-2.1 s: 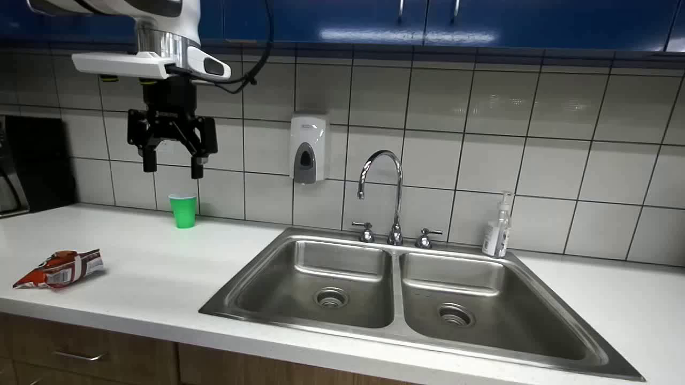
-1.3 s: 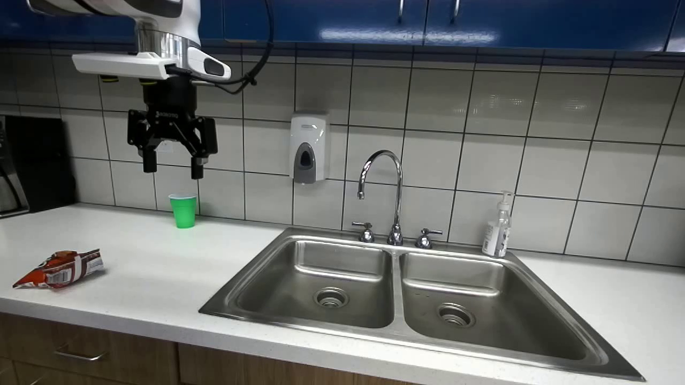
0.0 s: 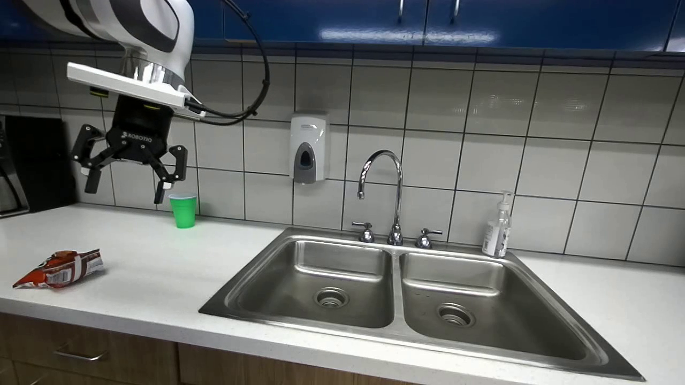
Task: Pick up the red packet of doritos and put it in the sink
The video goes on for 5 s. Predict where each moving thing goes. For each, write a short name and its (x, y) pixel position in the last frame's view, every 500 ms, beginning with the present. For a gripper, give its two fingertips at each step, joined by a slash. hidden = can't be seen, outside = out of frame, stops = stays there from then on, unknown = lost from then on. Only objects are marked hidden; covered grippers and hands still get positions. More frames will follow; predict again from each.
gripper: (157, 204)/(94, 194) (138, 200)/(70, 195) (132, 196)/(67, 197) (122, 202)/(62, 209) (116, 214)/(61, 224) (112, 221)/(63, 233) (100, 222)/(53, 235) (81, 229)/(33, 242) (71, 234)/(23, 248) (71, 243)/(26, 258) (73, 246)/(31, 260)

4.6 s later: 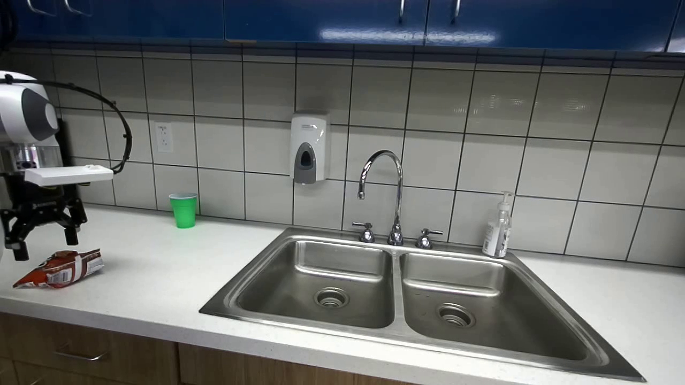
red Doritos packet: (62, 269) (62, 269) (61, 270) (59, 271) (57, 265) (63, 250) (86, 236) (135, 230) (182, 230) (221, 233) (251, 241)
gripper: (71, 245)/(27, 259) (74, 246)/(32, 261) (75, 252)/(37, 264) (66, 259)/(51, 264) (59, 261)/(59, 261) (63, 247)/(62, 248) (87, 223)/(87, 224) (138, 220)/(138, 220) (186, 219)/(185, 219) (223, 223)/(223, 223) (254, 230)/(253, 230)

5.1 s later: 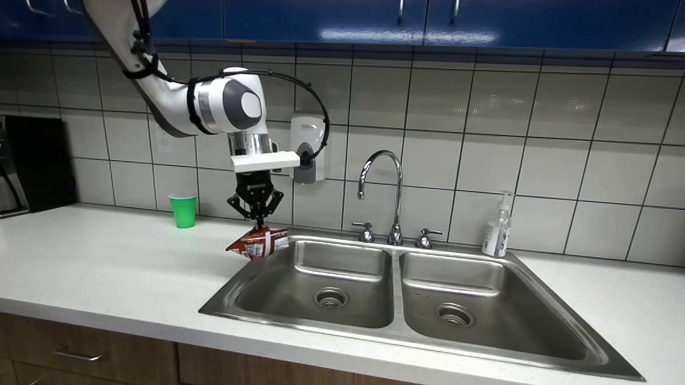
red Doritos packet: (259, 243) (282, 260) (294, 275) (301, 290) (306, 302) (307, 310) stops
gripper: (261, 233)/(261, 233) (286, 249)/(285, 249) (302, 266)/(302, 266) (307, 282)/(307, 282) (308, 293)/(308, 293) (308, 304)/(307, 304) (312, 304)/(304, 307) (322, 294)/(297, 300) (327, 273)/(298, 281) (314, 257)/(283, 264) (286, 249)/(250, 256)

